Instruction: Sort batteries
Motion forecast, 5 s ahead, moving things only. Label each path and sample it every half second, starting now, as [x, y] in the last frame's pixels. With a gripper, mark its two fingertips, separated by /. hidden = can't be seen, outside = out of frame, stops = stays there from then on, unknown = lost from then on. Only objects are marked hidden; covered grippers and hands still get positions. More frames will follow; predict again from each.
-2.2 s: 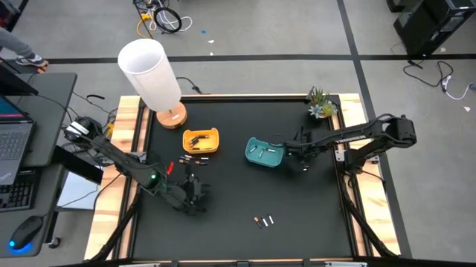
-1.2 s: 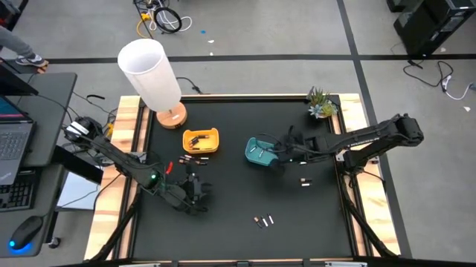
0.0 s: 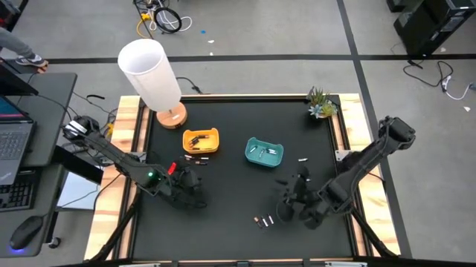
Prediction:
black and copper battery: [306, 179] [304, 169] [304, 165] stops
black and copper battery: [201, 163] [201, 163] hidden hidden hidden hidden hidden hidden hidden [203, 147] [203, 147]
left gripper: [182, 166]/[190, 167] [183, 163]/[194, 164] [186, 161]/[199, 162] [190, 159]/[204, 161] [192, 160]/[203, 161] [195, 159]/[202, 161] [198, 153]/[203, 154] [198, 146]/[202, 148] [192, 153]/[196, 154] [186, 159]/[190, 161] [184, 157]/[190, 158]
right gripper: [276, 181]/[302, 168] [267, 183]/[292, 166] [267, 177]/[295, 165] [268, 170]/[302, 164] [268, 170]/[302, 164] [268, 170]/[302, 164] [268, 170]/[302, 164] [268, 172]/[301, 164] [268, 175]/[299, 164] [268, 178]/[298, 165] [268, 179]/[297, 165]

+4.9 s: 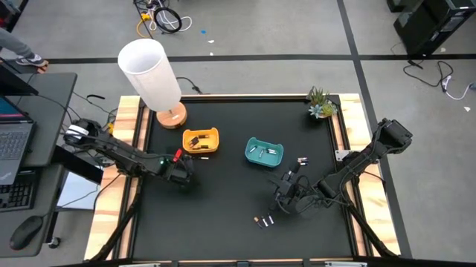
thin black and silver battery: [203, 158] [203, 158] [203, 158] [203, 158] [204, 158] [205, 157] [205, 157] [205, 157] [205, 157] [210, 157] [217, 156]
left gripper: [184, 157]/[190, 159] [184, 156]/[191, 157] [185, 156]/[195, 157] [187, 155]/[197, 157] [189, 155]/[199, 157] [190, 156]/[202, 157] [191, 155]/[202, 157] [191, 155]/[202, 157] [193, 155]/[204, 157] [194, 153]/[207, 157] [197, 152]/[213, 156]
right gripper: [268, 179]/[297, 165] [268, 179]/[297, 165] [268, 179]/[297, 165] [268, 179]/[297, 165] [267, 180]/[296, 165] [267, 180]/[295, 165] [267, 179]/[290, 162] [267, 178]/[285, 160] [265, 190]/[285, 170] [270, 201]/[286, 177] [277, 206]/[287, 179]

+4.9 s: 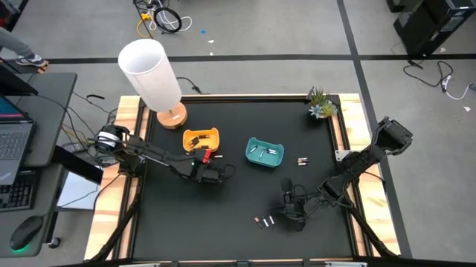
silver battery: [303, 164] [303, 164] [303, 164] hidden hidden [310, 174] [317, 186] hidden hidden hidden hidden
black and copper battery: hidden [225, 160] [232, 169] [233, 177] [226, 177] [223, 178] [224, 180] [223, 176] [222, 167] [219, 157] [218, 153]
left gripper: [195, 151]/[209, 156] [207, 156]/[227, 158] [209, 161]/[230, 171] [202, 169]/[226, 178] [199, 169]/[222, 178] [197, 170]/[221, 179] [197, 170]/[221, 180] [198, 170]/[219, 179] stops
right gripper: [277, 208]/[286, 181] [277, 197]/[291, 172] [299, 176]/[315, 159] [301, 159]/[312, 145] [297, 163]/[302, 144] [297, 163]/[299, 143] [295, 166]/[301, 148] [311, 182]/[322, 169] [318, 193]/[331, 181] [316, 196]/[328, 185] [315, 196]/[322, 190]

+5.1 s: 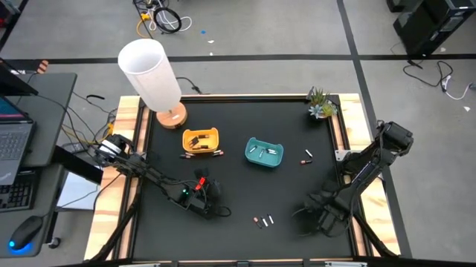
left gripper: [199, 171]/[216, 180] [201, 167]/[222, 176] [201, 158]/[221, 165] [202, 155]/[217, 160] [204, 148]/[214, 151] [206, 146]/[215, 148] [207, 146]/[214, 149] [207, 148]/[213, 150] [210, 148]/[215, 151] [200, 138]/[205, 140] [204, 139]/[212, 142]
right gripper: [315, 196]/[321, 191] [291, 168]/[295, 165] [265, 150]/[269, 148] [274, 156]/[277, 146] [278, 158]/[279, 149] stops

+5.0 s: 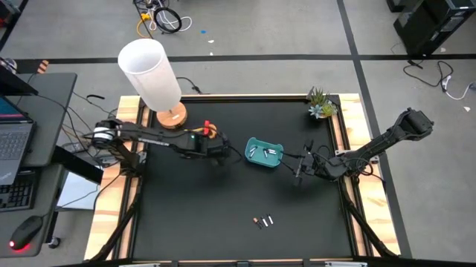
left gripper: [204, 139]/[212, 142] [213, 148]/[221, 151] stops

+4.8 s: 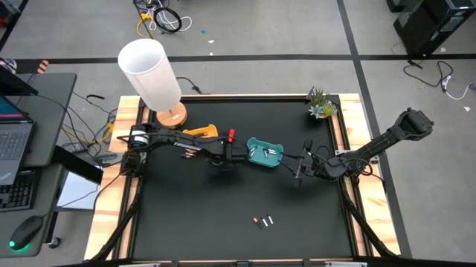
right gripper: [279, 160]/[281, 153] [279, 161]/[280, 154] [279, 161]/[280, 154] [279, 161]/[280, 154] [279, 161]/[280, 154] [279, 161]/[280, 154] [279, 162]/[280, 154] [279, 162]/[280, 154] [281, 165]/[281, 156] [285, 171]/[281, 160] [287, 175]/[281, 163]

